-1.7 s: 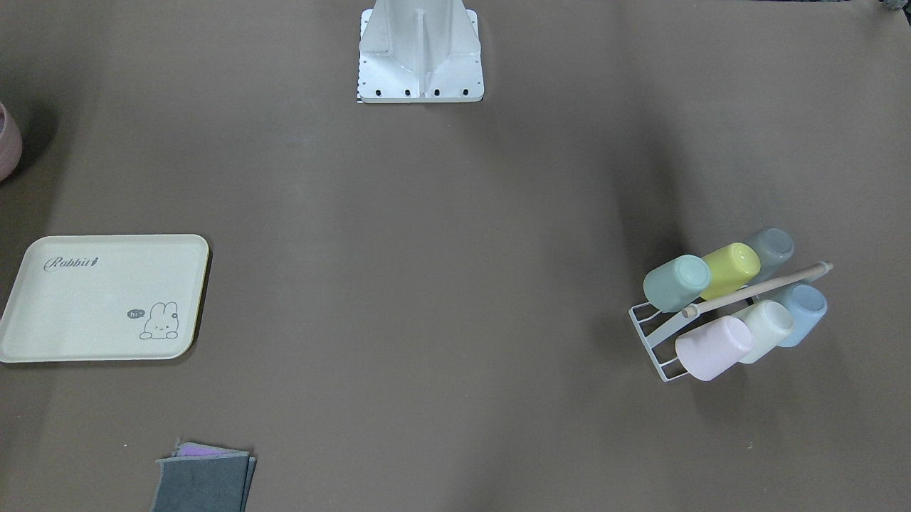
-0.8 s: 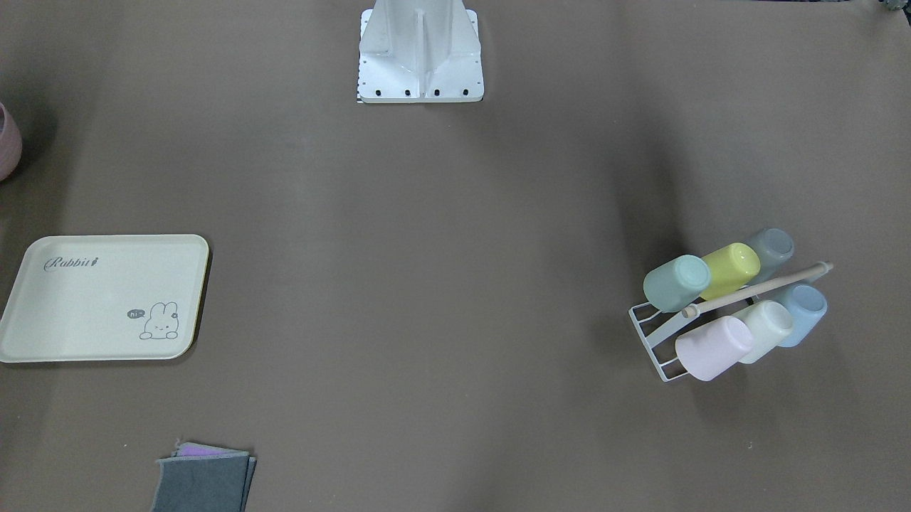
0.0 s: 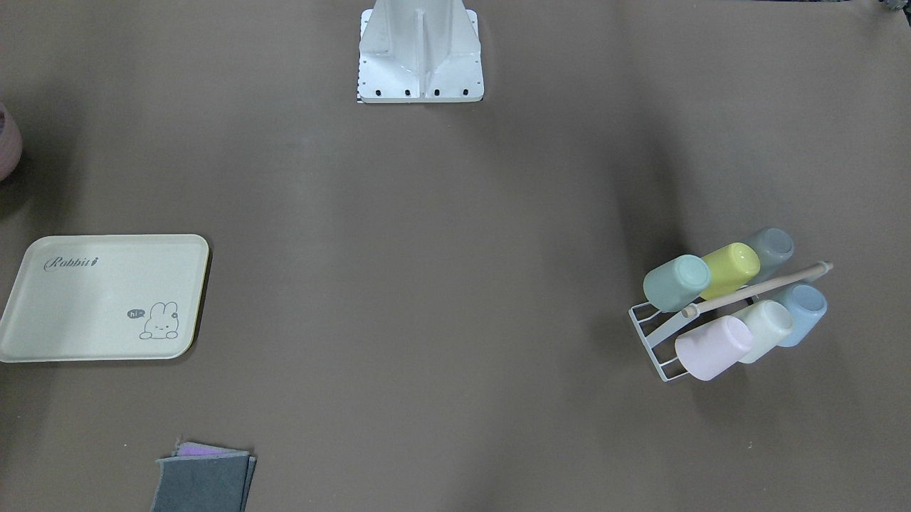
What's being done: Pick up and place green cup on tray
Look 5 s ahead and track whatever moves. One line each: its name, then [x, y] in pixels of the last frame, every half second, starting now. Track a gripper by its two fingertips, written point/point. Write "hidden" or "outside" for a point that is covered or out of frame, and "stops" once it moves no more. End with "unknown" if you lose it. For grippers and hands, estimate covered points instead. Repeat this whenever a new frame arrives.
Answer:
robot's left gripper: outside outside outside outside outside outside outside outside/[895, 182] [843, 195]/[779, 176] [758, 194]/[705, 172] [718, 185]/[682, 160]
robot's right gripper: outside outside outside outside [9, 280]/outside [25, 281]/outside [31, 281]/outside [30, 280]/outside [26, 279]/[1, 279] [19, 279]/[9, 279] [16, 280]/[13, 280]

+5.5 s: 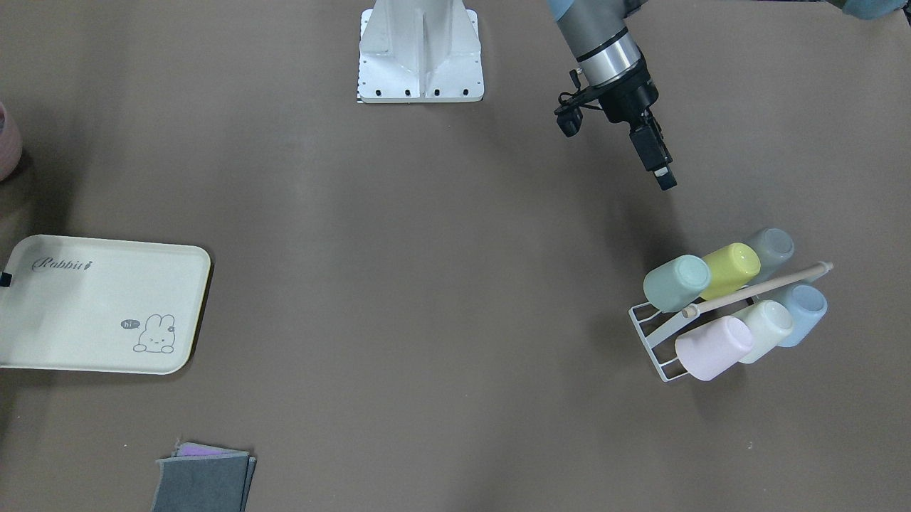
white rabbit tray: [98, 304] [101, 285] [128, 279] [158, 275] [230, 264] [322, 250] [414, 237] [455, 236] [466, 243] stops
robot's left gripper: [673, 188]/[669, 166] [666, 181]/[680, 163] [647, 188]/[671, 175] [641, 207]/[676, 190] [649, 231]/[684, 210] [649, 255]/[685, 232] [655, 274]/[690, 250] [658, 284]/[694, 257] [653, 290]/[691, 262] [662, 296]/[698, 268] [671, 301]/[703, 275]
robot's right gripper: [6, 278]/[3, 277] outside [9, 239]/[6, 239] [48, 242]/[46, 242] [168, 247]/[165, 247] [282, 231]/[279, 231] [350, 213]/[348, 214] [378, 210]/[376, 210] [388, 213]/[383, 213] [378, 222]/[338, 227] [305, 233]/[258, 245]

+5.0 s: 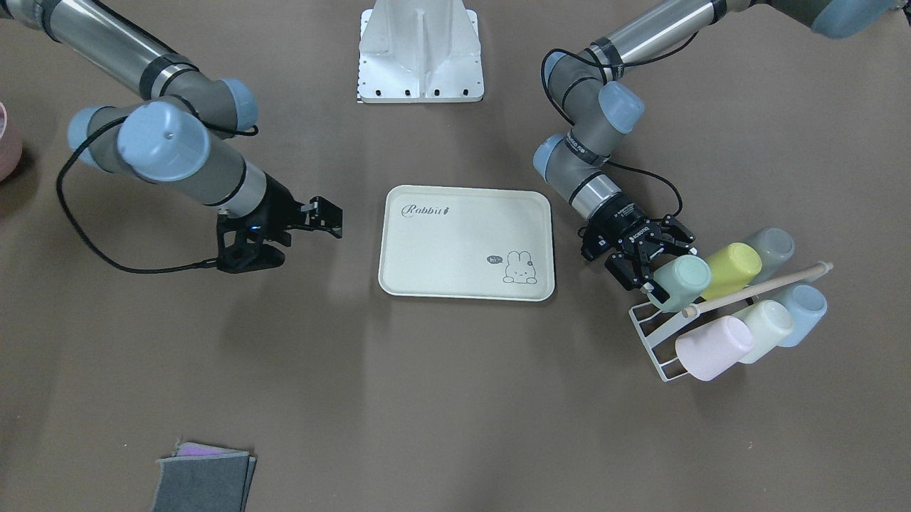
green cup: [678, 283] [687, 271] [684, 259] [656, 246] [628, 234] [552, 230] [479, 228] [459, 224] stops
robot's left gripper: [670, 301]/[703, 275] [680, 295]/[707, 272] [699, 260]/[727, 241] [700, 234]/[724, 225] [638, 242]/[643, 245] [557, 252]/[539, 247] [478, 254]/[453, 234] [454, 247]/[430, 221] [455, 241]/[433, 212] [459, 249]/[437, 220] [461, 253]/[439, 225]
robot's right gripper: [308, 232]/[261, 244] [182, 247]/[135, 271] [69, 234]/[18, 257] outside outside outside outside outside outside outside outside

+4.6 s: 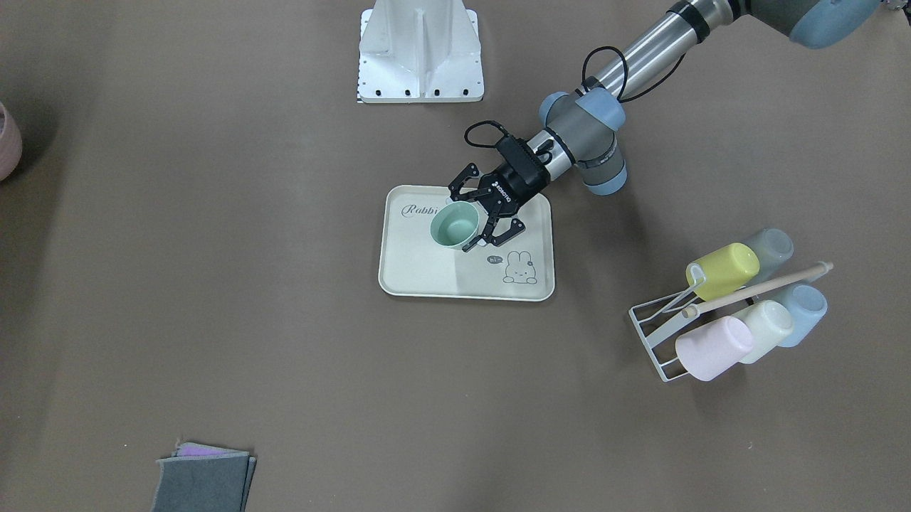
robot's left gripper: [460, 250]/[437, 221] [461, 253]/[439, 225] [457, 252]/[434, 222] [468, 251]/[438, 213] [480, 238]/[450, 199] [473, 220]/[442, 177] [499, 239]/[454, 196] [579, 312]/[514, 276] [768, 357]/[680, 332] outside/[871, 298] outside

